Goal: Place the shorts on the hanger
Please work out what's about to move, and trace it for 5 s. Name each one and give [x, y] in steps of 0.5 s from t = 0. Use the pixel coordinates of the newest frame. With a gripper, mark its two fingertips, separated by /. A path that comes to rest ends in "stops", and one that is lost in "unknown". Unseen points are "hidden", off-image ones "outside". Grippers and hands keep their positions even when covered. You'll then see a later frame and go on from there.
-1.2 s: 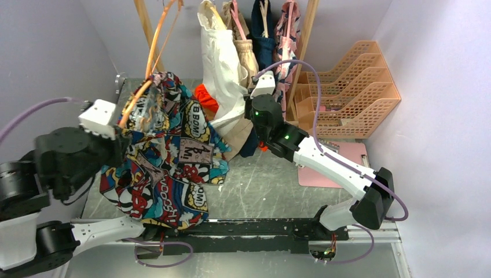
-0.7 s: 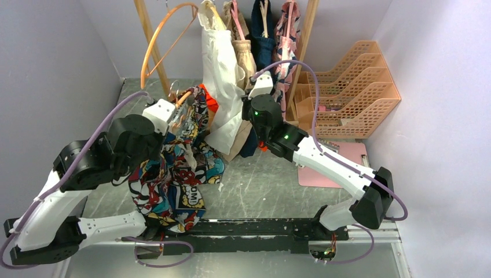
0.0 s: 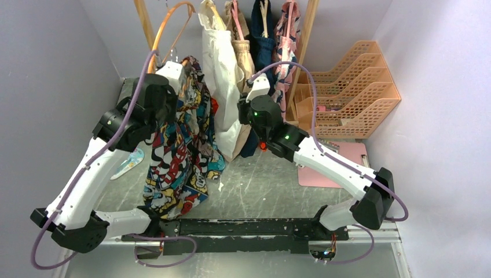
colorful comic-print shorts: [183, 142] [190, 122] [193, 108] [190, 99] [189, 95] [189, 90] [189, 86] [189, 82] [192, 77] stops
orange hanger: [182, 68] [192, 51] [195, 40] [194, 28] [196, 23] [196, 18] [194, 14] [194, 13] stops
orange hanger: [169, 35] [172, 30] [171, 30] [171, 30] [170, 31] [169, 32] [168, 32] [169, 33] [168, 38] [164, 42] [162, 44]
white shorts: [222, 80] [223, 80] [222, 80] [216, 80] [217, 79] [217, 77] [215, 75] stops
robot's left gripper: [170, 103]/[174, 104] [183, 82]/[187, 83] [185, 71]/[188, 72] [184, 60]/[187, 61] [186, 53]/[189, 54] [187, 54]/[190, 55] [185, 48]/[188, 49] [185, 44]/[188, 45] [183, 32]/[186, 33] stops
robot's right gripper: [238, 103]/[242, 103] [237, 109]/[250, 105] [249, 122]/[261, 116] [260, 126]/[273, 120] [264, 127]/[277, 120] [264, 129]/[277, 122] [272, 132]/[285, 125] [273, 132]/[287, 126] [278, 133]/[291, 127] stops

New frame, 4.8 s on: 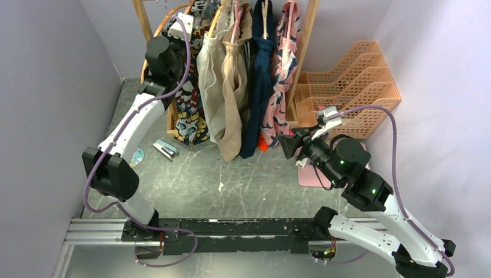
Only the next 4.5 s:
colorful comic-print shorts: [193, 75] [193, 76] [193, 76] [193, 77] [193, 77] [193, 79] [192, 82] [193, 84] stops
orange hanger: [190, 12] [191, 14] [191, 16] [192, 19] [193, 20] [195, 22] [192, 24] [190, 26] stops
orange hanger: [162, 44] [162, 45] [162, 47] [162, 50] [164, 52] [165, 54] [161, 52] [161, 49] [166, 51] [169, 53]
robot's left gripper: [181, 31]/[185, 32] [180, 29]/[183, 30] [181, 24]/[184, 25] [182, 26]/[184, 27] [185, 25]/[188, 26] [181, 38]/[184, 39] [174, 43]/[189, 48] [174, 49]/[196, 58] [166, 75]/[192, 83] [164, 110]/[188, 114]

